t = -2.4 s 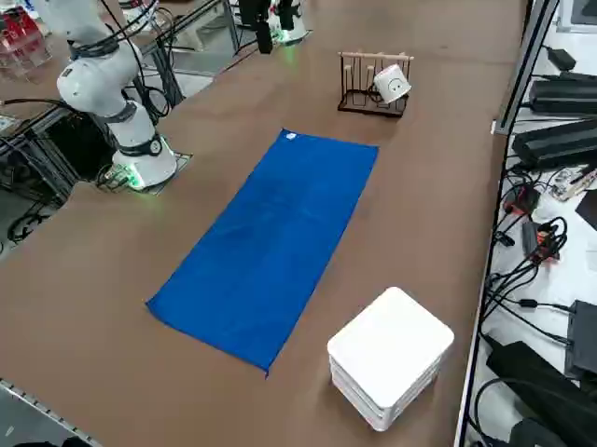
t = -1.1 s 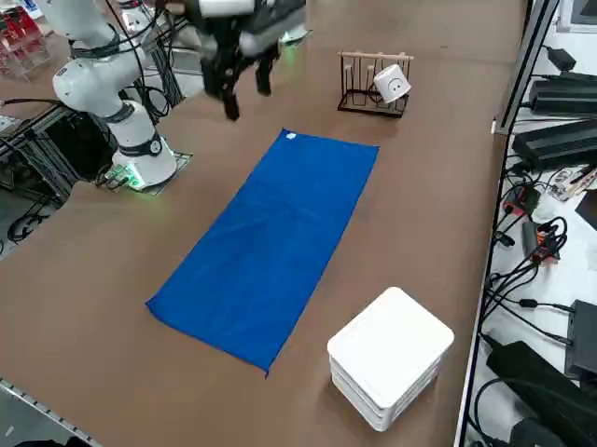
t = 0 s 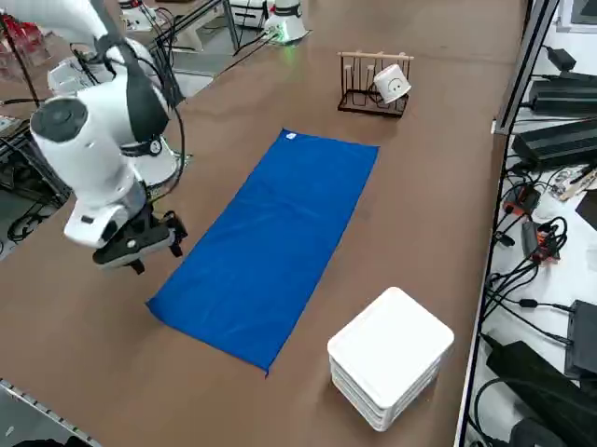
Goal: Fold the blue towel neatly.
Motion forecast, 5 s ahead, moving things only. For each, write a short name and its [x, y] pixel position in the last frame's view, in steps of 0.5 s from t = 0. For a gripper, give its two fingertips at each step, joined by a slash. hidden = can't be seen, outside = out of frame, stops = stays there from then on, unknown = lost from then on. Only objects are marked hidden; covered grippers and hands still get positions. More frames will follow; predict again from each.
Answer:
blue towel: [267, 247] [267, 247] [267, 247] [267, 247] [267, 247] [267, 247] [268, 247] [270, 246] [274, 243] [279, 240] [284, 235]
gripper: [139, 270]/[179, 254] [123, 296]/[160, 283] [123, 310]/[159, 297] [126, 312]/[161, 300] [131, 313]/[161, 302] [135, 312]/[158, 304] [146, 310]/[150, 308] [156, 306]/[157, 306] [171, 288]/[172, 288] [199, 259]/[199, 258] [240, 221]/[240, 220]

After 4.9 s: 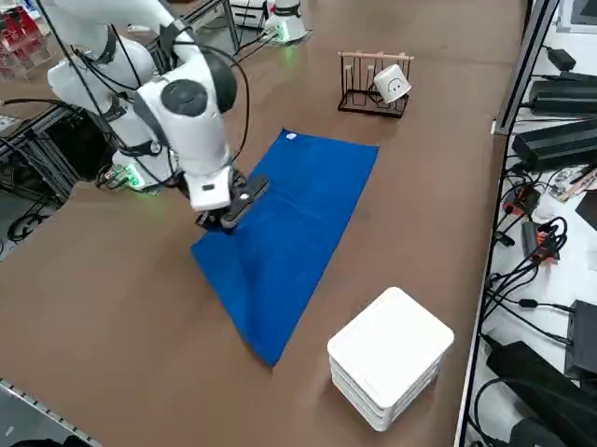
blue towel: [283, 238] [289, 226] [296, 213] [301, 202] [303, 195] [305, 189] [306, 183] [305, 179] [305, 177] stops
gripper: [229, 230]/[230, 230] [263, 192]/[264, 191] [283, 162]/[283, 161] [291, 143]/[291, 142] [297, 129]/[297, 129] [293, 124]/[293, 123] [287, 121]/[287, 120] [283, 115]/[283, 115] [282, 111]/[282, 111] stops

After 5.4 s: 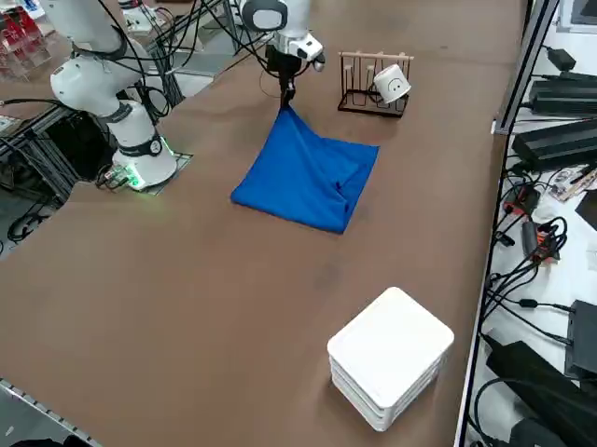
gripper: [285, 108]/[284, 108] [286, 107]/[286, 106] [284, 105]/[284, 104] [285, 110]/[282, 100] [293, 110]/[289, 92] [323, 119]/[324, 99] [336, 143]/[346, 126] [335, 152]/[351, 138] [347, 150]/[366, 139] [352, 157]/[371, 148] [349, 165]/[368, 157]

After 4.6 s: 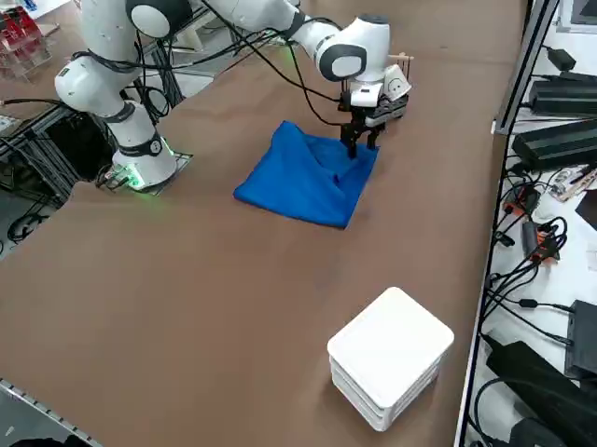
gripper: [351, 159]/[371, 150] [348, 166]/[366, 159] [347, 164]/[365, 158] [348, 165]/[365, 159] [347, 166]/[363, 161] [349, 166]/[360, 162] [353, 164]/[356, 163] [356, 161]/[356, 161] [364, 152]/[365, 152] [374, 141]/[375, 141] [376, 136]/[376, 135]

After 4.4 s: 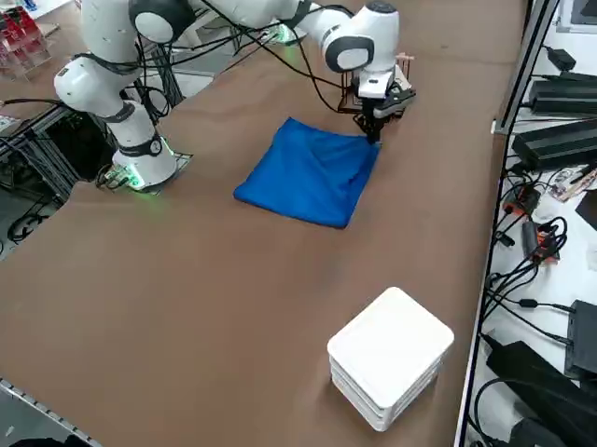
gripper: [373, 142]/[374, 142] [376, 137]/[376, 137] [381, 129]/[381, 129] [384, 128]/[384, 128] [388, 124]/[388, 123] [389, 125]/[391, 124] [385, 131]/[399, 117] [381, 137]/[397, 121] [379, 128]/[393, 113] [368, 126]/[380, 110] [350, 121]/[360, 103]

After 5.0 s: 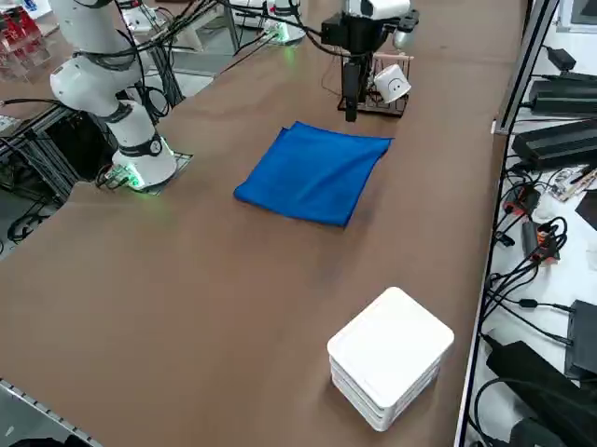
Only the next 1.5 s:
gripper: [350, 121]/[360, 103] [326, 117]/[339, 92] [314, 87]/[330, 63] [295, 61]/[311, 39]

